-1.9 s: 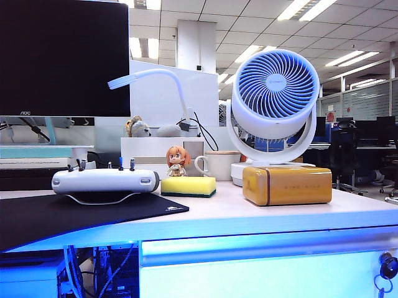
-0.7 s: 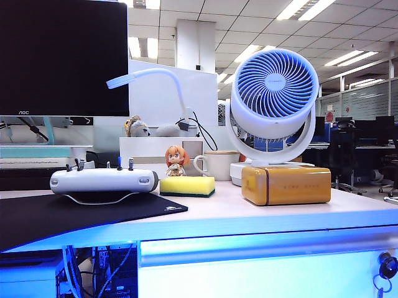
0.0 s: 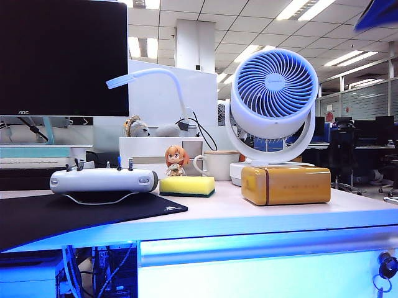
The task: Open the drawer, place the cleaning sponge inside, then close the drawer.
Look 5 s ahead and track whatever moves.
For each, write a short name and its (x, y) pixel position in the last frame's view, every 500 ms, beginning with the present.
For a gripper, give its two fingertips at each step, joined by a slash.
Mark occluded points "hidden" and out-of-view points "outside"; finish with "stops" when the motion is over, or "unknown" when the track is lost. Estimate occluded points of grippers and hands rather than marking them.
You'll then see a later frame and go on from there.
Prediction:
robot's right gripper: (353, 27)/(354, 28) (352, 89)/(353, 89) (358, 131)/(358, 131) (358, 180)/(358, 181) (357, 182)/(358, 183) outside (392, 164)/outside (394, 179)/outside (389, 177)/outside (379, 185)/(396, 233) (375, 182)/(391, 228)

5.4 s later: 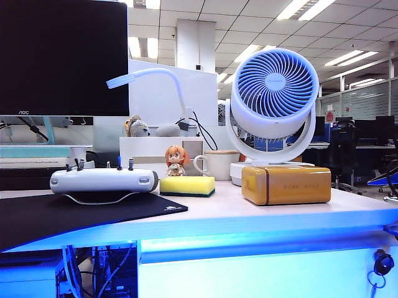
robot's right gripper: (373, 182)/(389, 227) (371, 178)/(385, 224) (372, 175)/(383, 223) (377, 180)/(392, 228) (378, 200)/(396, 250) (375, 194)/(391, 241) (361, 188)/(374, 233) (354, 184)/(365, 228) (354, 184)/(365, 230) (357, 188)/(367, 236) (374, 191)/(387, 244)

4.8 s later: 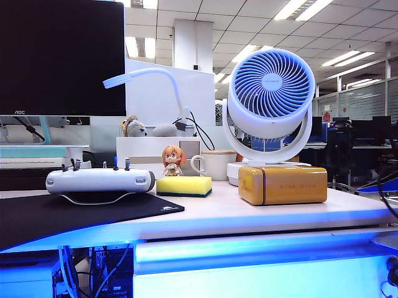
robot's right gripper: (364, 190)/(375, 241) (388, 191)/outside (386, 186)/outside (387, 190)/outside (384, 185)/outside (385, 184)/outside outside outside outside outside outside

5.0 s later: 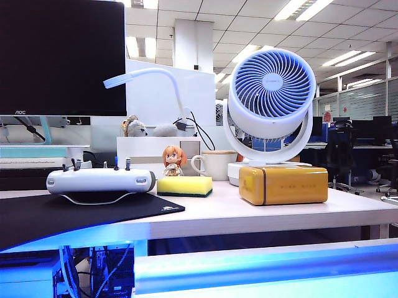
robot's right gripper: outside (376, 126)/(376, 126) (381, 82)/(381, 82) (377, 139)/(377, 139) (384, 188)/(385, 188) (380, 223)/(381, 223) (382, 235)/(383, 235) (388, 239)/(388, 239) outside outside outside

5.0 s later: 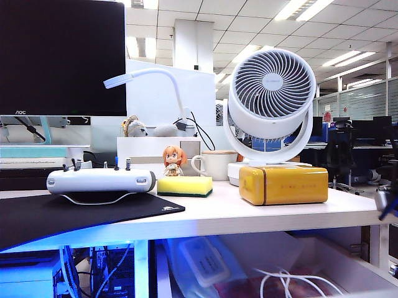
yellow and green sponge: (187, 187) (187, 187) (187, 187) (187, 187) (187, 187) (187, 187) (187, 187) (185, 187) (183, 186) (188, 173) (216, 139)
robot's right gripper: outside outside (332, 120)/(333, 120) (258, 68)/(277, 76) (216, 88)/(245, 98) (190, 142)/(216, 147) (183, 157)/(208, 161) (180, 177)/(205, 179) (176, 190)/(199, 190) (186, 182)/(192, 182) (216, 133)/(217, 133)

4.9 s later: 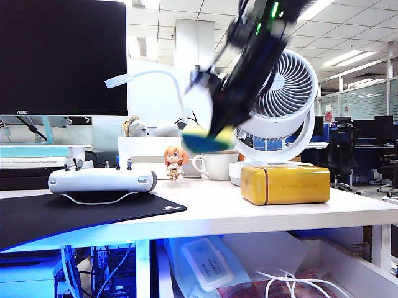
yellow and green sponge: (207, 138) (251, 143) (267, 198) (265, 253) (297, 278) (349, 293) stops
robot's left gripper: outside outside outside outside outside outside outside outside outside (10, 11)/(10, 11) (21, 35)/(21, 35)
robot's right gripper: (211, 139)/(212, 139) (252, 140)/(253, 141) (271, 202)/(273, 203) (266, 250)/(268, 250) (254, 248)/(286, 254) (274, 245)/(274, 245) (253, 101)/(254, 101) outside outside outside outside

